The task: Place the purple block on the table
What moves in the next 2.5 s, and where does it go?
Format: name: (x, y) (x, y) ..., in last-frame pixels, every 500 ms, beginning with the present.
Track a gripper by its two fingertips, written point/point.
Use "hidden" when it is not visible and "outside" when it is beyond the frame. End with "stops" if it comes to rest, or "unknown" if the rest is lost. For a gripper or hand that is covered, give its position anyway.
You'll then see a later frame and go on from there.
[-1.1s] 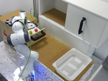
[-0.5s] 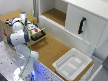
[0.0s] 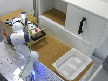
robot gripper: (28, 35)/(31, 34) (32, 34)/(35, 34) (36, 33)/(39, 33) (40, 35)/(43, 35) (43, 41)/(46, 42) (47, 48)/(49, 48)

